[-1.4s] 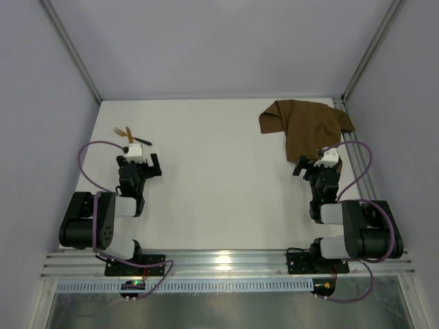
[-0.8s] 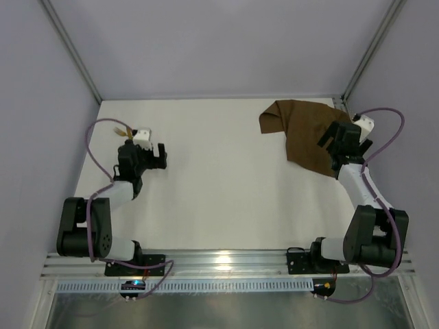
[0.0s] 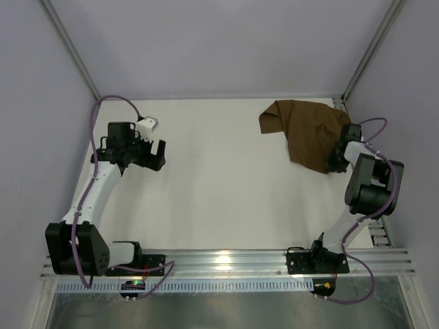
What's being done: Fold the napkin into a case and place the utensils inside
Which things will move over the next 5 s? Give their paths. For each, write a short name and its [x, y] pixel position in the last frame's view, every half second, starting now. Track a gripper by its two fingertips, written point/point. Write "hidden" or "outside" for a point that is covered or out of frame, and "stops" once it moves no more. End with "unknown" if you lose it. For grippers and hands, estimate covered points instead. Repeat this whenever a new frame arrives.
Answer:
brown cloth napkin: [309, 132] [267, 147] [225, 161] [203, 201] [205, 203] [207, 200] [214, 182] [222, 164] [226, 136] [228, 99] [230, 63]
robot's left gripper: [144, 154]/[165, 162] [145, 158]/[165, 166] [134, 133]/[157, 143] [146, 151]/[165, 161] [194, 205]/[196, 228] [208, 234]/[203, 258] [211, 246]/[209, 252] [195, 173]/[195, 173] [137, 111]/[137, 111] [152, 89]/[152, 89] [162, 41]/[162, 41]
robot's right gripper: [329, 170]/[332, 172] [295, 155]/[295, 155] [243, 82]/[243, 82] [242, 147]/[242, 147] [250, 161]/[250, 161] [256, 165]/[256, 165] [261, 163]/[261, 163] [266, 136]/[266, 136] [300, 125]/[300, 125] [271, 103]/[271, 103] [297, 35]/[297, 35]

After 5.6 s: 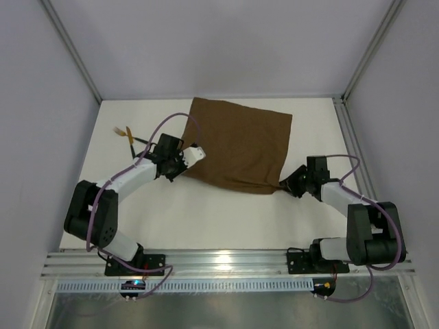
brown cloth napkin: [238, 145] [235, 172] [231, 175] [230, 175] [230, 175] [228, 175] [220, 175] [215, 171] [214, 164] stops
robot's left gripper: [177, 173]/[177, 173] [173, 186]/[174, 186] [169, 191]/[169, 191] [169, 193]/[169, 193] [168, 195]/[168, 195] [166, 195]/[166, 195] [159, 196]/[159, 196] [165, 156]/[165, 156] [170, 141]/[170, 141] [172, 135]/[172, 135] [174, 134]/[174, 134]
robot's right gripper: [279, 184]/[282, 187] [290, 171]/[300, 180] [258, 197]/[269, 195] [265, 228]/[267, 215] [268, 243]/[266, 232] [269, 236]/[269, 234] [262, 217]/[262, 217] [274, 183]/[274, 183] [267, 158]/[267, 158] [267, 150]/[267, 150] [269, 152]/[269, 152]

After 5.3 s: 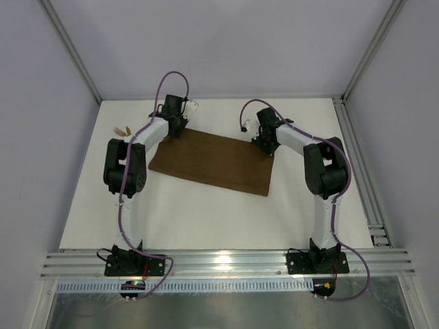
brown cloth napkin: [215, 160] [215, 159] [215, 158] [215, 157] [215, 157] [215, 157] [215, 158] [213, 165] [212, 178] [212, 183] [212, 183]
robot's left gripper: [175, 133]/[175, 133] [175, 133]/[175, 133] [174, 133]/[174, 133] [169, 130]/[176, 135] [160, 116]/[174, 124] [140, 149]/[156, 154] [149, 162]/[159, 165] [156, 169]/[156, 169] [147, 200]/[157, 205] [146, 159]/[153, 160] [152, 160]/[159, 162]
robot's right gripper: [269, 153]/[269, 153] [269, 151]/[269, 150] [269, 147]/[269, 147] [267, 148]/[271, 143] [271, 136]/[277, 131] [271, 178]/[279, 178] [265, 186]/[272, 187] [267, 191]/[267, 191] [272, 208]/[277, 209] [269, 160]/[276, 162] [269, 160]/[275, 161]

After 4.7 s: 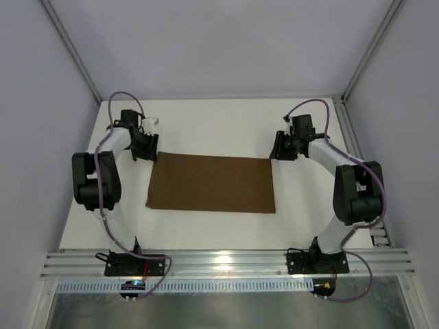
robot's right gripper: [270, 158]/[276, 159] [268, 161]/[274, 161] [267, 162]/[269, 163] [267, 162]/[268, 163] [267, 163]/[267, 163] [268, 159]/[268, 159] [268, 159]/[268, 159] [268, 160]/[268, 160] [267, 159]/[272, 159] [216, 131]/[221, 130] [197, 146]/[197, 147]

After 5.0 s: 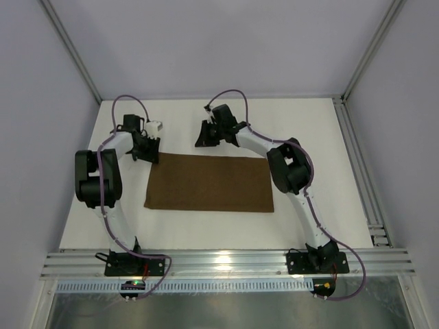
robot's left gripper: [154, 161]/[158, 162] [156, 162]/[157, 163] [156, 161]/[156, 161] [156, 161]/[156, 161] [156, 160]/[156, 160] [157, 160]/[157, 160] [158, 149]/[158, 149] [159, 152]/[159, 152] stops
robot's right gripper: [196, 147]/[196, 147] [186, 152]/[186, 152] [184, 156]/[184, 156] [182, 155]/[182, 155] [177, 154]/[177, 154] [177, 157]/[177, 157] [177, 157]/[177, 157] [179, 155]/[182, 155] [231, 134]/[237, 135] [261, 157]/[267, 158] [264, 162]/[270, 162]

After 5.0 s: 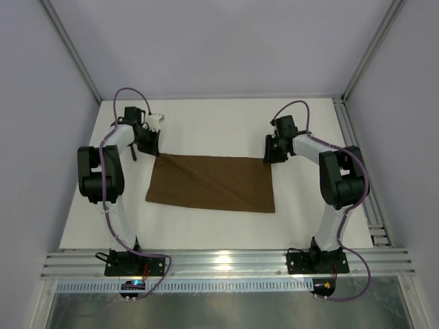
robot's left gripper: [159, 155]/[159, 155] [158, 154]/[158, 154] [153, 154]/[153, 154] [150, 154]/[150, 154] [154, 156]/[154, 156] [154, 154]/[154, 154] [153, 153]/[154, 153] [149, 151]/[157, 153] [151, 169]/[157, 172] [146, 195]/[151, 198] [145, 193]/[151, 197]
robot's right gripper: [264, 162]/[270, 163] [268, 162]/[268, 162] [269, 157]/[269, 157] [267, 155]/[267, 155] [266, 155]/[266, 155] [266, 153]/[266, 153] [265, 150]/[265, 150] [261, 149]/[267, 151] [247, 143]/[247, 143] [220, 165]/[220, 165] [226, 156]/[226, 156]

